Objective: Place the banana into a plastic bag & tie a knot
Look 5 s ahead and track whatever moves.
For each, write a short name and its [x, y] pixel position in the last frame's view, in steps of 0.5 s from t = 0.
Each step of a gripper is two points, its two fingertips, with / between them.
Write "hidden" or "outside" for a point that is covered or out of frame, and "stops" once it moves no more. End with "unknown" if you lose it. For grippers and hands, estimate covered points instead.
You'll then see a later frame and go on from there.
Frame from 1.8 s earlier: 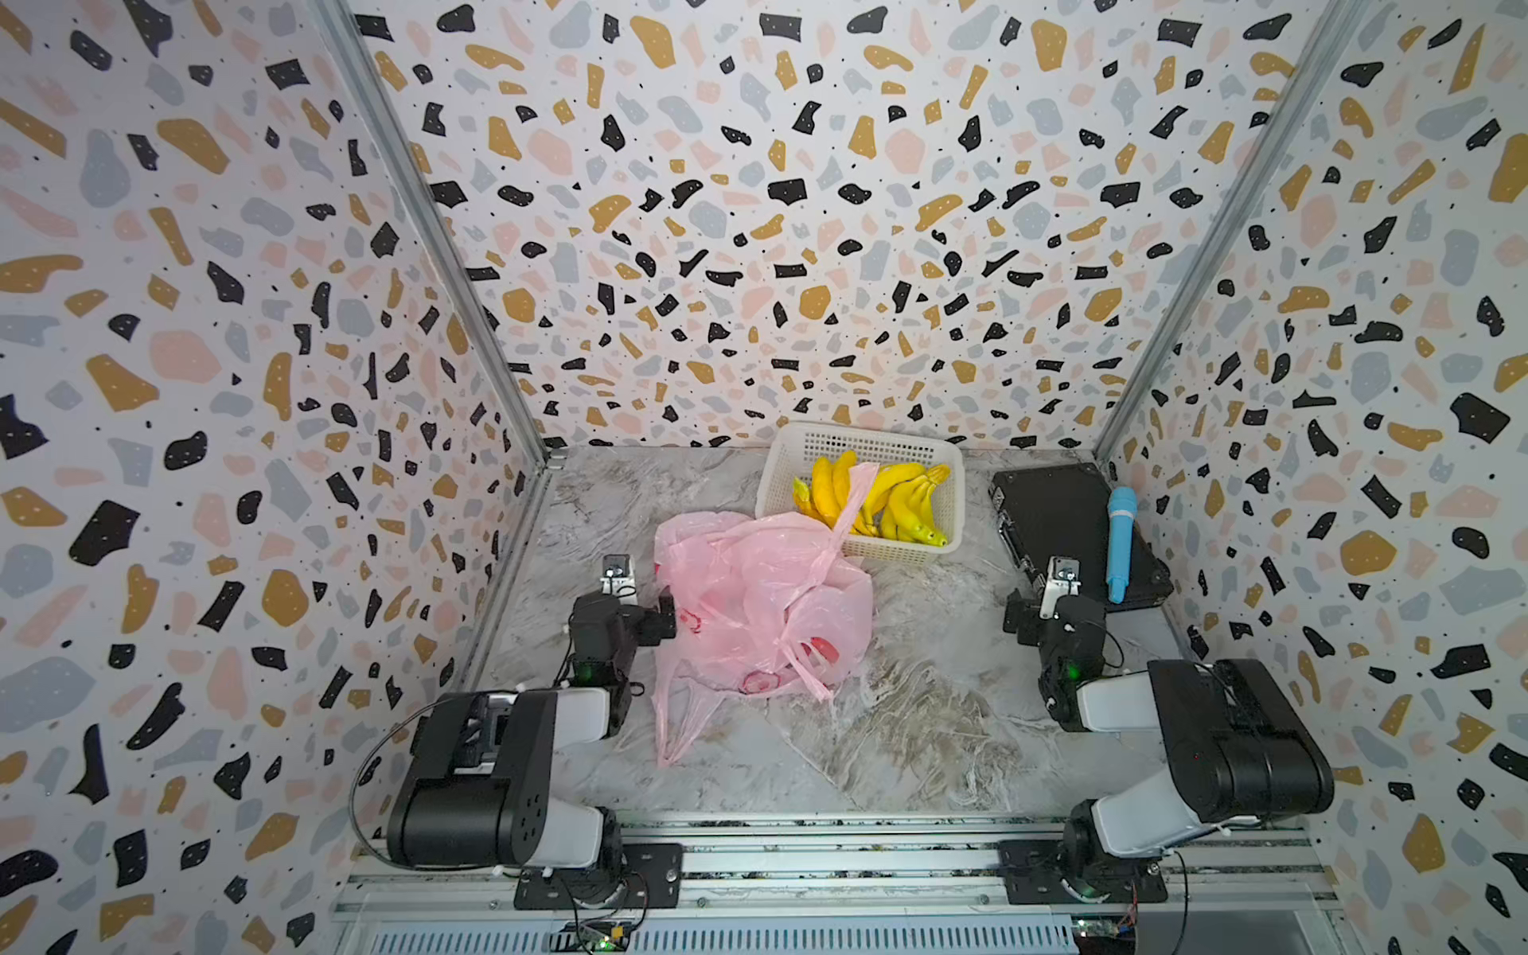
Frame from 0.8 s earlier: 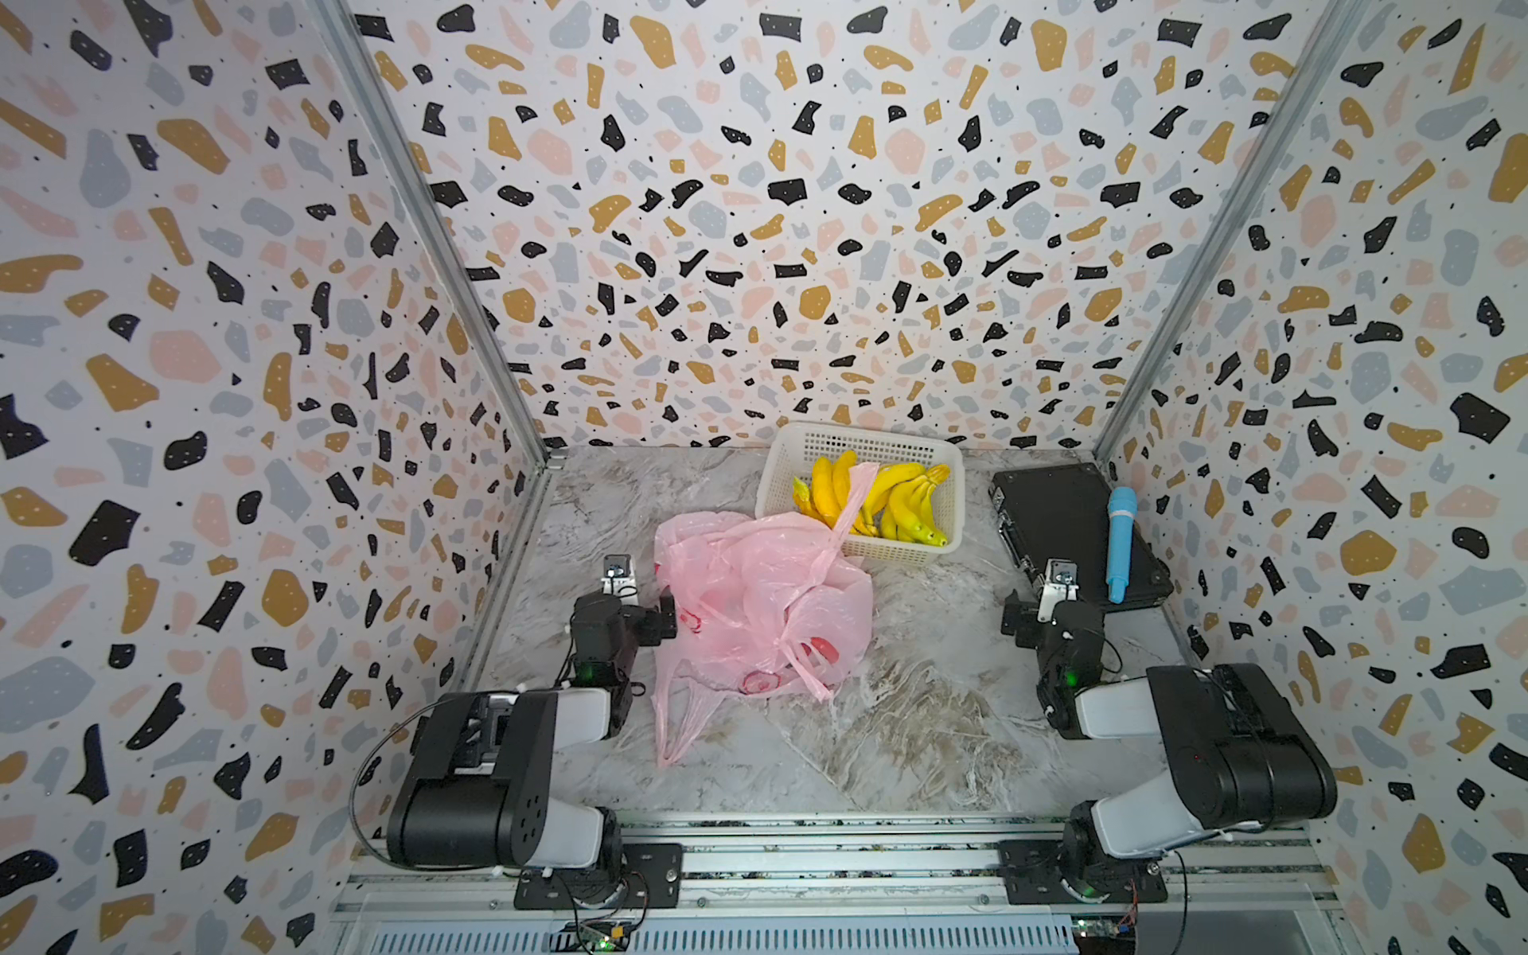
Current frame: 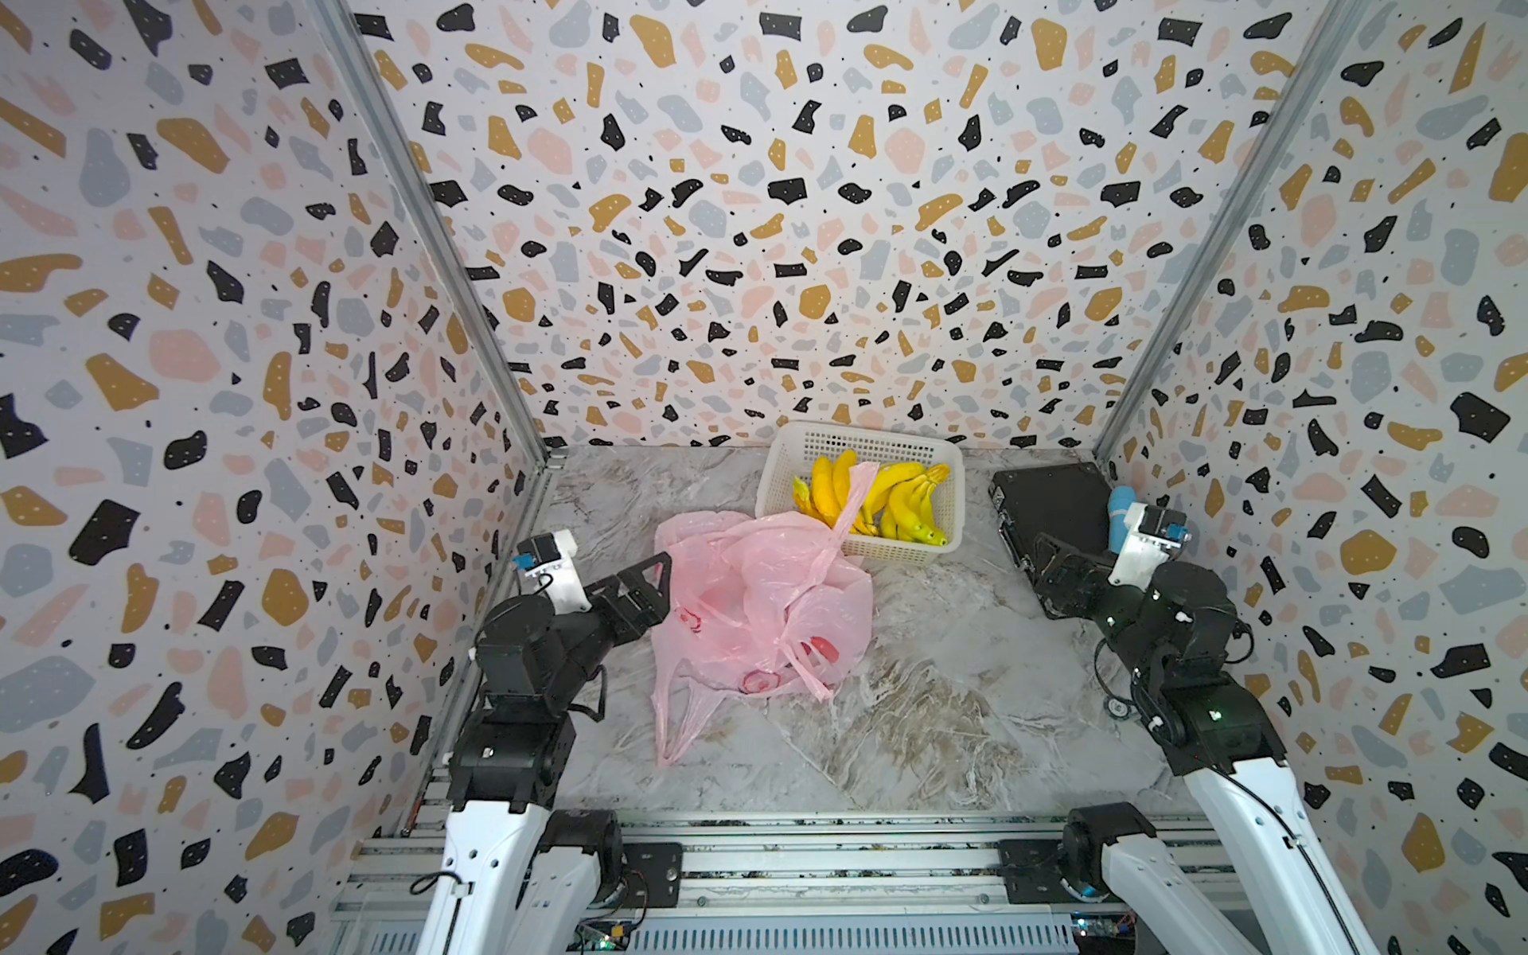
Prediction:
pink plastic bag: [759, 585] [759, 585] [759, 585] [759, 585] [759, 585] [759, 588] [752, 581] [739, 566] [726, 552] [749, 572] [763, 583]
robot's left gripper: [615, 577]/[664, 556] [665, 639]/[687, 607] [691, 574]/[737, 552] [768, 546]/[829, 564] [840, 485]/[890, 513] [870, 516]/[872, 517] [807, 471]/[809, 472] [741, 469]/[742, 469] [759, 458]/[760, 459] [758, 446]/[758, 446] [770, 441]/[771, 441]
robot's right gripper: [1038, 538]/[1100, 555] [970, 588]/[1005, 606] [924, 613]/[963, 626] [923, 603]/[974, 621] [923, 602]/[970, 619] [913, 609]/[956, 623] [893, 619]/[928, 626] [861, 589]/[896, 590] [848, 557]/[896, 549] [838, 542]/[885, 531] [860, 522]/[901, 494]

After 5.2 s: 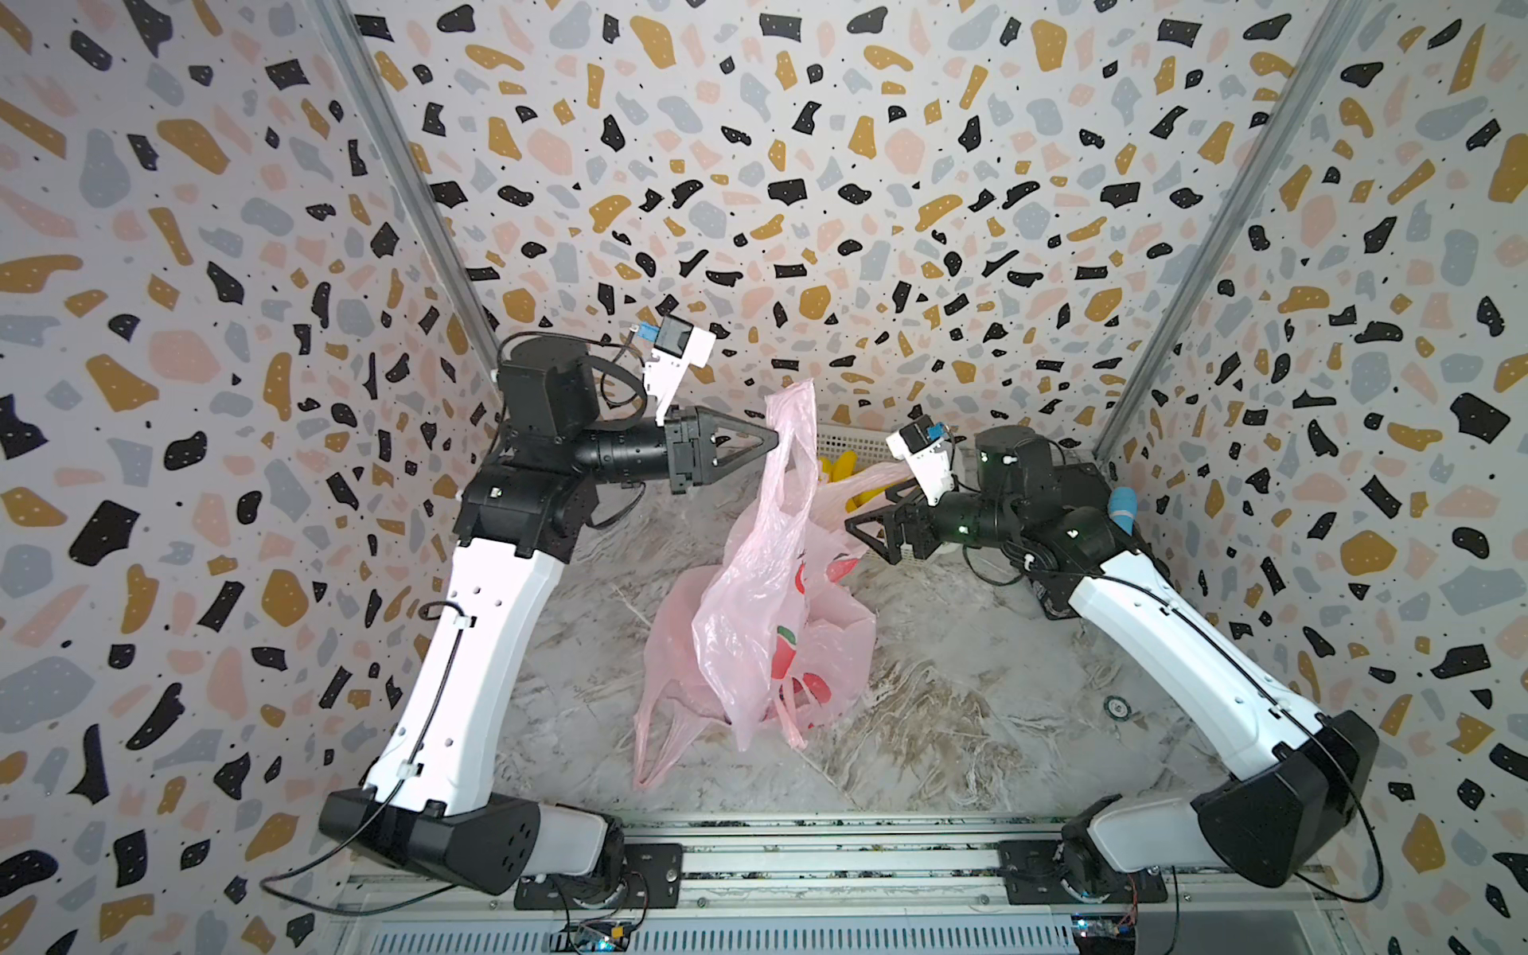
pink plastic bag: [766, 580] [753, 581] [742, 597] [728, 569] [748, 558] [752, 543] [732, 540] [722, 531] [714, 513] [717, 559] [717, 578]
robot's left gripper: [777, 439]/[778, 439] [775, 441]/[775, 441] [776, 436]/[776, 437] [692, 395]/[696, 394] [583, 448]/[650, 426] [641, 605]/[705, 594] [726, 642]/[792, 646] [680, 560]/[748, 546] [623, 485]/[690, 463] [623, 502]/[690, 487] [663, 581]/[726, 571]
robot's right gripper: [847, 524]/[885, 494] [842, 487]/[879, 446] [790, 537]/[807, 503] [803, 513]/[803, 512] [793, 476]/[794, 476] [790, 478]/[790, 479] [789, 478]/[790, 478] [800, 502]/[800, 502] [752, 526]/[752, 527] [761, 559]/[762, 560] [766, 555]/[766, 556]

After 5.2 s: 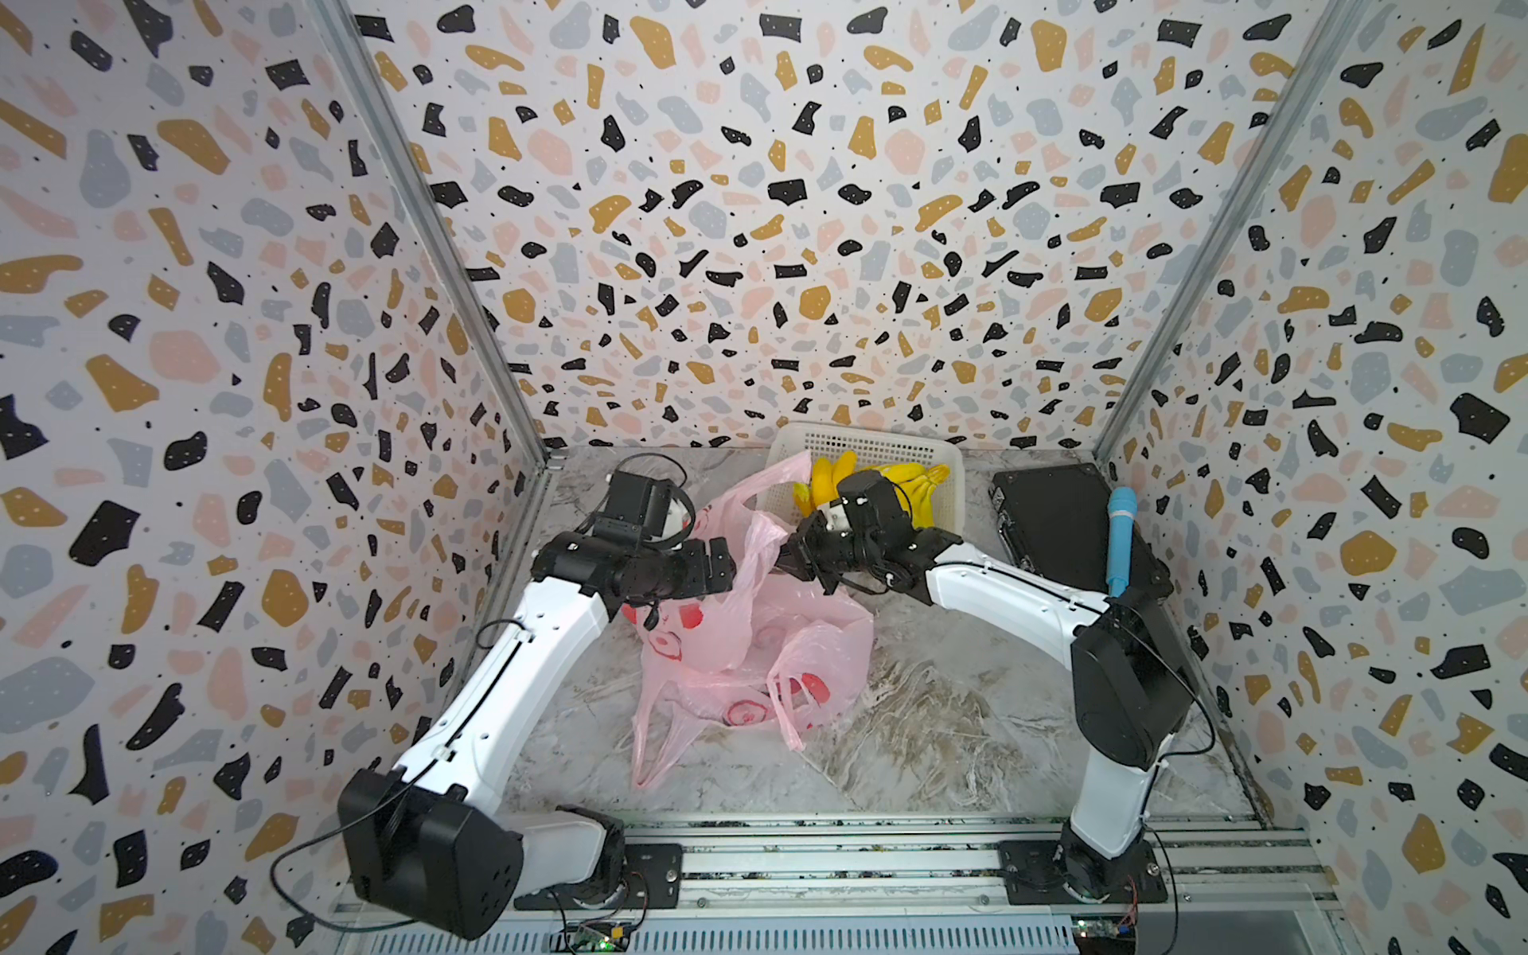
small yellow banana bunch: [891, 489] [891, 489] [891, 489] [891, 489] [891, 489] [891, 489] [891, 489] [890, 489] [889, 489] [888, 463] [865, 434]
robot's left gripper: [672, 580]/[733, 570] [689, 556]/[690, 556] [694, 547]/[695, 547] [718, 563]/[719, 563] [709, 554]/[710, 554] [702, 568]/[703, 568] stops
robot's right gripper: [765, 556]/[766, 557] [777, 558]/[777, 559] [807, 563]/[836, 568] [793, 591]/[821, 578] [750, 756]/[757, 710] [843, 540]/[887, 524] [864, 469]/[908, 487] [856, 467]/[890, 490] [857, 471]/[880, 490] [867, 468]/[881, 478] [870, 420]/[882, 428]

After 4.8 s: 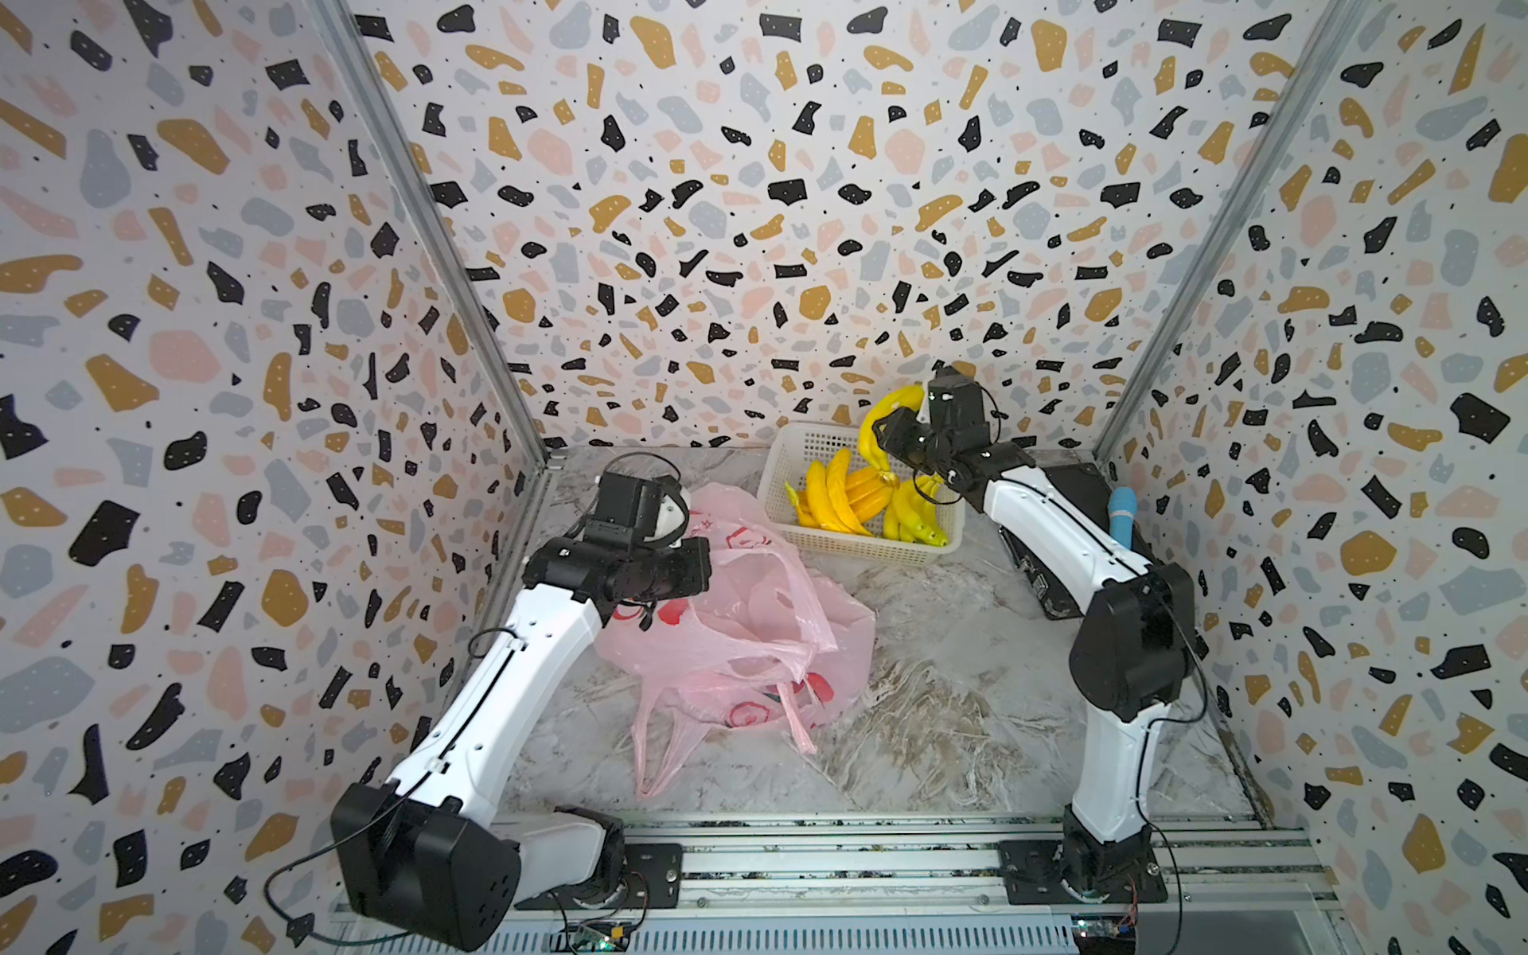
small yellow banana bunch: [888, 423] [831, 451] [790, 492] [755, 571] [764, 568] [750, 604] [739, 626] [737, 639] [740, 646] stops
robot's left gripper: [709, 570]/[710, 570] [719, 577]/[721, 577] [721, 577]/[722, 577] [728, 573]/[729, 572] [734, 574]/[735, 574] [733, 565]/[734, 565] [737, 572]/[738, 572] [719, 600]/[720, 599] [711, 595]/[712, 595] stops
robot's right gripper: [874, 425]/[888, 434] [829, 464]/[837, 467] [796, 519]/[797, 514] [764, 602]/[765, 592] [769, 609]/[776, 593] [758, 650]/[765, 630] [746, 646]/[753, 627] [732, 627]/[757, 595] [796, 535]/[838, 518] [829, 486]/[861, 485] [827, 486]/[850, 486]

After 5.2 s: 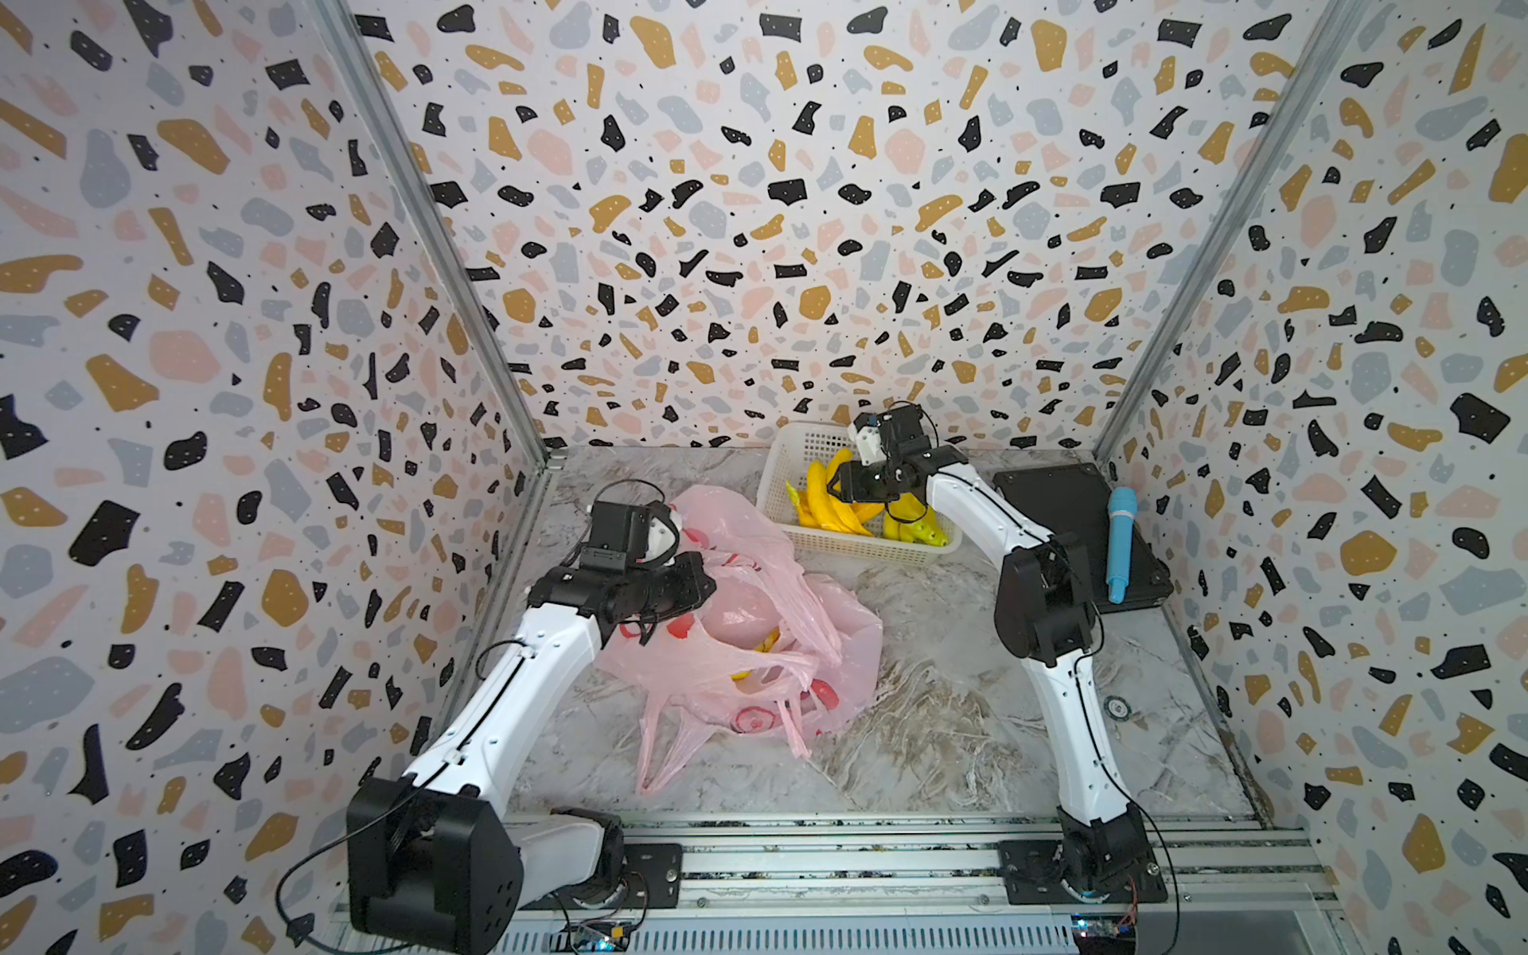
large yellow banana bunch: [828, 492] [826, 490] [822, 483] [818, 451] [776, 500] [734, 563] [739, 582] [739, 595] [731, 620] stops
robot's right gripper: [826, 488]/[848, 488] [820, 486]/[835, 487] [821, 481]/[830, 481] [828, 440]/[833, 441] [785, 490]/[782, 489] [757, 571]/[755, 567] [754, 601]/[756, 593] [754, 624]/[759, 614] [745, 663]/[749, 651] [737, 659]/[743, 647] [719, 612]/[738, 596]

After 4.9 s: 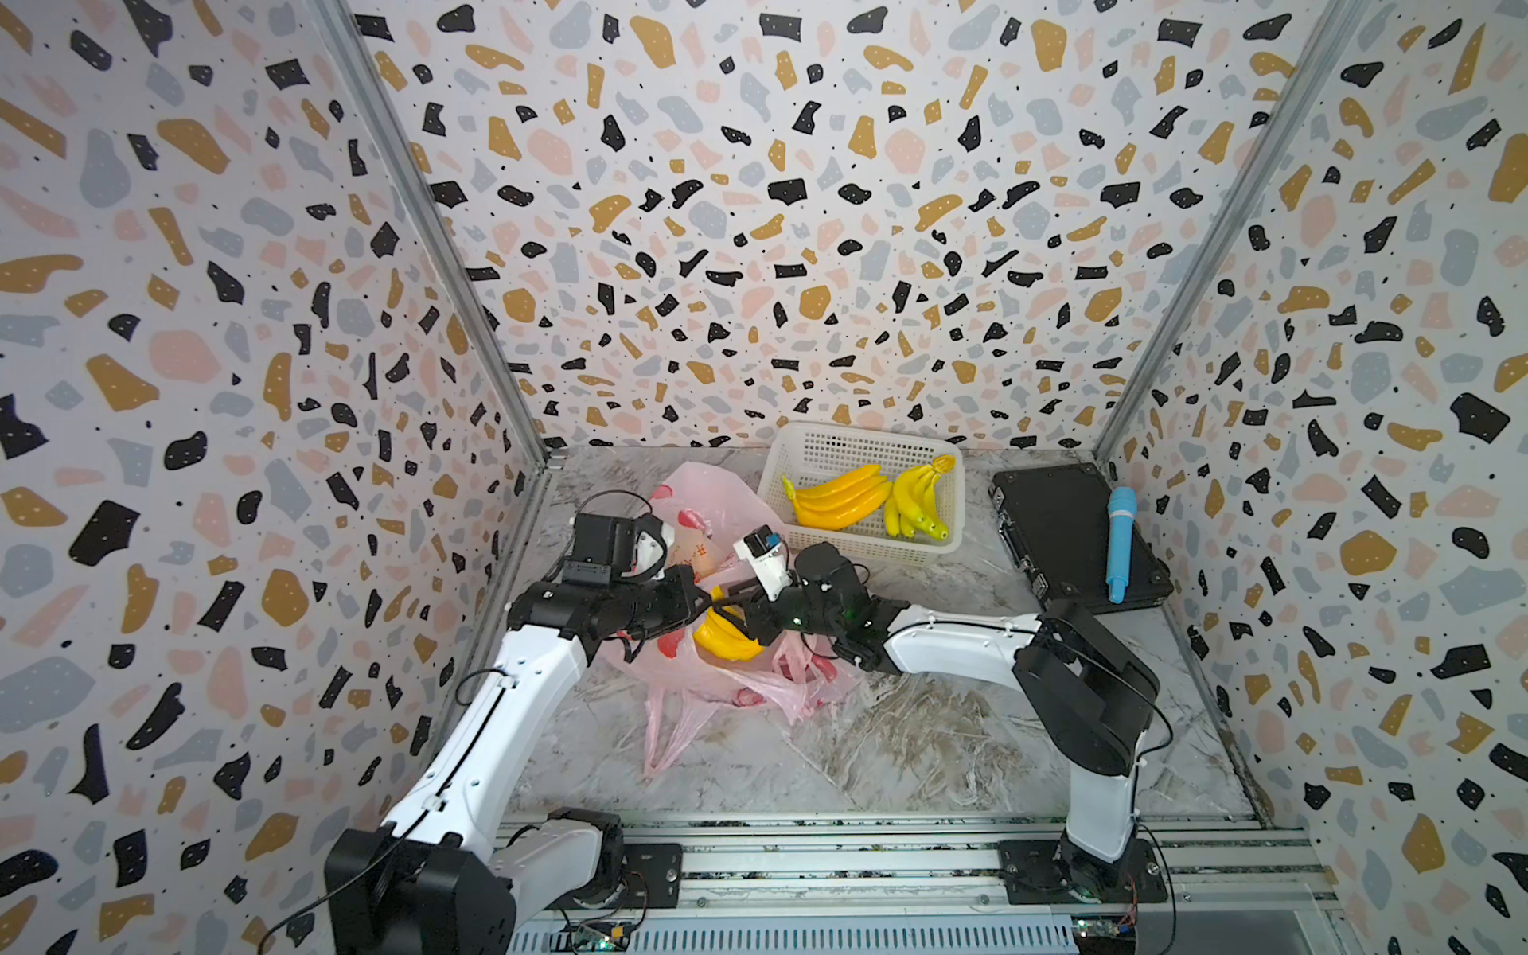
pink plastic bag: [719, 594] [723, 592] [718, 587] [712, 582] [707, 578] [707, 578] [707, 578] [731, 571] [776, 575] [824, 589] [840, 587]
crumpled pink plastic bag: [757, 661] [759, 661] hidden hidden hidden hidden hidden [786, 671] [799, 680] [822, 696] [828, 700]
small yellow banana bunch: [731, 649] [738, 649] [739, 647] [741, 644] [742, 643] [742, 646] [746, 646] hidden hidden [826, 647] [831, 642]
large yellow banana bunch: [726, 630] [735, 630] [738, 628] [740, 625] [742, 623] [742, 625] [746, 623] [763, 615] [789, 615] [818, 626] [828, 623]
robot's left gripper: [708, 601]/[709, 600] [687, 602]/[710, 593] [679, 605]/[729, 602] [712, 633]/[780, 658] [767, 674]/[828, 721] [786, 678]/[823, 703] [783, 681]/[826, 708] [766, 659]/[767, 659] [683, 513]/[684, 514] [734, 471]/[735, 471] [752, 424]/[753, 424]
robot's right gripper: [712, 607]/[727, 594] [758, 612]/[784, 586] [826, 637]/[854, 618] [841, 635]/[872, 622] [844, 628]/[866, 625] [841, 622]/[842, 622] [840, 612]/[841, 612] [865, 587]/[866, 587] [889, 488]/[890, 488] [944, 468]/[944, 468] [896, 463]/[897, 464]

